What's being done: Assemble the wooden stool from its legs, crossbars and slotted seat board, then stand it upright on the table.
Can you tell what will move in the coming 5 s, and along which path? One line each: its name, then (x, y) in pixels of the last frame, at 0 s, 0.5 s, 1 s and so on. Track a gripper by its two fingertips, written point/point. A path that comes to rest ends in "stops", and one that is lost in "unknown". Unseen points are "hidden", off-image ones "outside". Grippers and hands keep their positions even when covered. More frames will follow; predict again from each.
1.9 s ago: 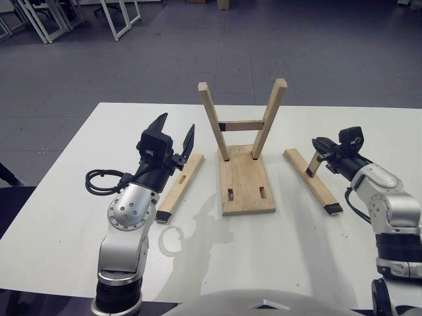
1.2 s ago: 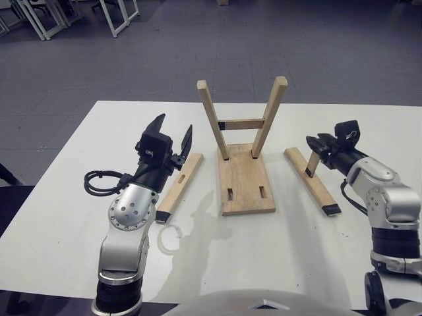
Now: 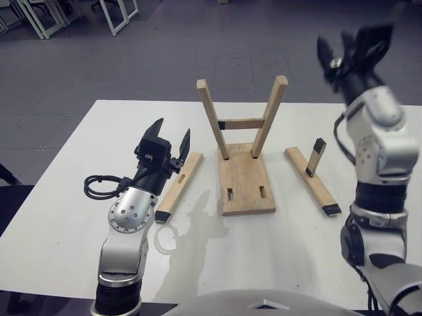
wooden leg with crossbar: (313, 176) (318, 179) (319, 180) (319, 180) (313, 168) (325, 76) (293, 18) (247, 38) (255, 50) (263, 62) (267, 74)
left gripper: (163, 118)/(190, 129) (164, 118)/(191, 129) (161, 122)/(188, 132) (161, 126)/(187, 136) (162, 124)/(188, 134) (168, 100)/(192, 105) (195, 70)/(209, 68) (218, 66)/(226, 61) (226, 82)/(235, 73) (235, 99)/(244, 84) (244, 111)/(254, 99)
right gripper: (320, 37)/(344, 32) (307, 113)/(323, 111) (341, 109)/(363, 105) (320, 198)/(342, 190) (314, 188)/(332, 182) (322, 100)/(338, 98) (298, 45)/(312, 46) (260, 80)/(272, 78) (253, 97)/(264, 93) (246, 115)/(257, 108) (241, 130)/(251, 120)

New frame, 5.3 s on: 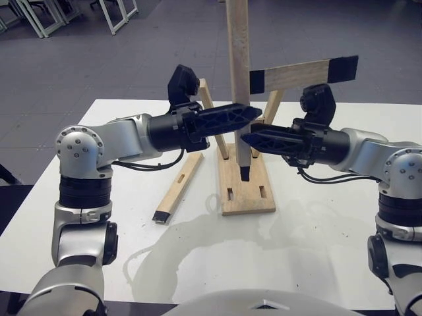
wooden leg with crossbar: (264, 80) (253, 93) (239, 97) (224, 132) (228, 149) (231, 150) (233, 156) (236, 171) (233, 172) (223, 170) (213, 167)
left gripper: (251, 115)/(262, 111) (251, 118)/(259, 120) (241, 111)/(249, 113) (221, 137)/(231, 149) (224, 153)/(233, 164) (226, 154)/(235, 165) (229, 159)/(237, 173) (231, 171)/(239, 187) (222, 173)/(233, 191) (211, 171)/(222, 186) (199, 169)/(212, 180)
right gripper: (241, 137)/(251, 125) (241, 157)/(248, 143) (241, 159)/(243, 145) (275, 176)/(280, 167) (266, 201)/(272, 188) (262, 213)/(266, 196) (265, 210)/(267, 192) (269, 210)/(273, 192) (272, 213)/(277, 196) (267, 202)/(273, 186) (261, 191)/(269, 175)

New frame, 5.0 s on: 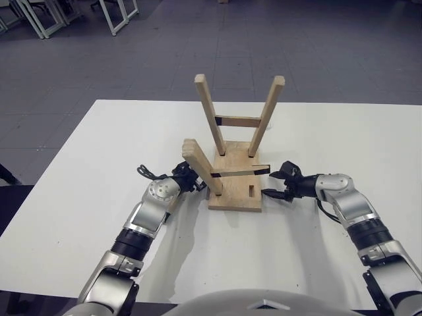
slotted wooden leg: (179, 187) (179, 187) (179, 187) (177, 183) (163, 161) (110, 60) (160, 11) (242, 25) (263, 39) (265, 42) (274, 71)
left gripper: (199, 169)/(212, 180) (185, 182)/(200, 190) (170, 195)/(188, 201) (157, 200)/(176, 204) (147, 178)/(164, 181) (95, 80)/(116, 81) (153, 8)/(169, 8) (217, 38)/(228, 42) (234, 57)/(245, 62) (233, 64)/(246, 72) (206, 78)/(222, 86)
right gripper: (261, 191)/(269, 175) (266, 186)/(275, 171) (271, 181)/(281, 166) (274, 176)/(286, 162) (275, 173)/(286, 158) (296, 129)/(312, 117) (313, 30)/(311, 32) (289, 26)/(271, 40) (268, 25)/(252, 37) (261, 16)/(249, 27) (264, 52)/(256, 57)

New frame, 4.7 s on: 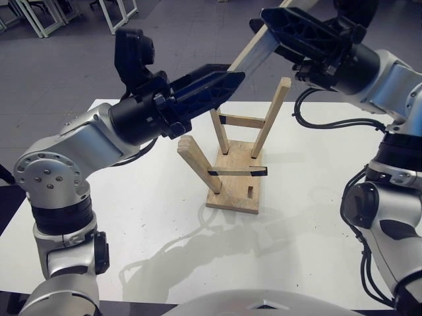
wooden seat board with two legs: (239, 153) (239, 153) (239, 153) (239, 153) (240, 153) (242, 152) (246, 156) (245, 154) (245, 154) stops
wooden leg with crossbar: (210, 166) (210, 166) (210, 166) (210, 166) (210, 164) (211, 161) (220, 167) (217, 164) stops
slotted wooden leg: (266, 41) (280, 90) (294, 138) (298, 168) (289, 169) (286, 169) (290, 170) (283, 167) (280, 167) (281, 169) (283, 171)
left gripper: (231, 65)/(245, 75) (190, 86)/(207, 94) (149, 107)/(169, 112) (126, 122)/(147, 125) (130, 125)/(151, 129) (133, 127)/(154, 131) (146, 104)/(167, 107) (204, 23)/(224, 27) (242, 119)/(258, 139) (246, 128)/(259, 151) (250, 136)/(261, 162)
right gripper: (261, 12)/(250, 23) (265, 79)/(259, 80) (269, 147)/(269, 136) (267, 188)/(271, 171) (259, 188)/(264, 171) (257, 187)/(263, 171) (262, 190)/(268, 173) (258, 188)/(264, 171) (255, 188)/(261, 171) (256, 189)/(263, 172) (257, 190)/(264, 173)

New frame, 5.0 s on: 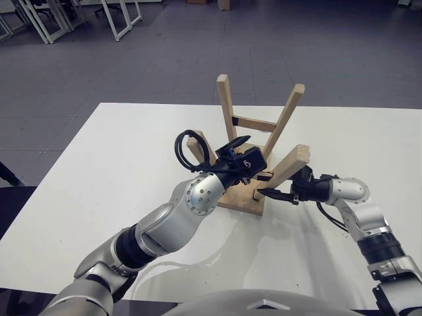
wooden seat board with two legs: (248, 155) (241, 151) (241, 147) (245, 143) (252, 142) (254, 142) (257, 136) (253, 134) (240, 132) (236, 132) (236, 132)
wooden leg with crossbar: (214, 163) (210, 163) (210, 158) (213, 150) (221, 148) (223, 146) (226, 140) (226, 139) (232, 144) stops
slotted wooden leg: (283, 171) (275, 166) (272, 161) (272, 155) (279, 154) (281, 156) (282, 149) (281, 146) (285, 134) stops
left gripper: (250, 136)/(261, 162) (242, 132)/(254, 158) (195, 122)/(210, 142) (120, 110)/(143, 120) (189, 130)/(203, 145) (159, 153)/(177, 160) (164, 155)/(182, 162) (190, 155)/(205, 163) (205, 160)/(220, 171) (195, 158)/(212, 168) (194, 159)/(211, 169)
right gripper: (257, 190)/(264, 173) (252, 186)/(259, 170) (251, 181)/(258, 165) (252, 176)/(259, 160) (258, 174)/(266, 158) (258, 174)/(267, 158) (267, 169)/(276, 153) (281, 170)/(290, 154) (275, 133)/(288, 121) (299, 32)/(323, 27) (268, 66)/(287, 57)

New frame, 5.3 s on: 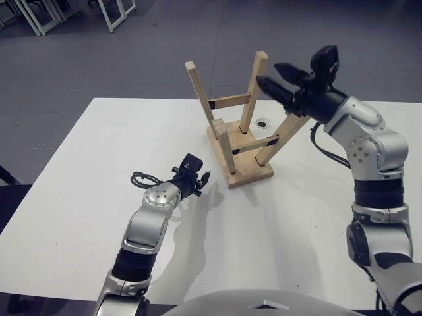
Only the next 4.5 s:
wooden seat board with two legs: (236, 132) (250, 128) (246, 129) (244, 134) (244, 136) (243, 136) (239, 147) (234, 160) stops
wooden leg with crossbar: (235, 145) (231, 136) (221, 135) (200, 131) (192, 129) (191, 129) (190, 144) (188, 163) (188, 167) (188, 167)
slotted wooden leg: (286, 131) (287, 134) (277, 138) (247, 148) (232, 152) (230, 153) (250, 160) (276, 168) (281, 170) (281, 170)
left gripper: (193, 161)/(210, 172) (192, 163)/(209, 172) (155, 148)/(175, 154) (126, 137)/(148, 140) (148, 145)/(169, 150) (173, 149)/(193, 159) (181, 156)/(198, 168) (185, 164)/(199, 178) (175, 160)/(188, 177) (162, 154)/(174, 174)
right gripper: (256, 78)/(274, 65) (305, 0)/(330, 0) (282, 93)/(300, 83) (244, 157)/(258, 132) (274, 149)/(287, 129) (275, 131)/(289, 118) (277, 146)/(289, 131) (281, 170)/(290, 150) (293, 176)/(297, 151) (307, 176)/(306, 147)

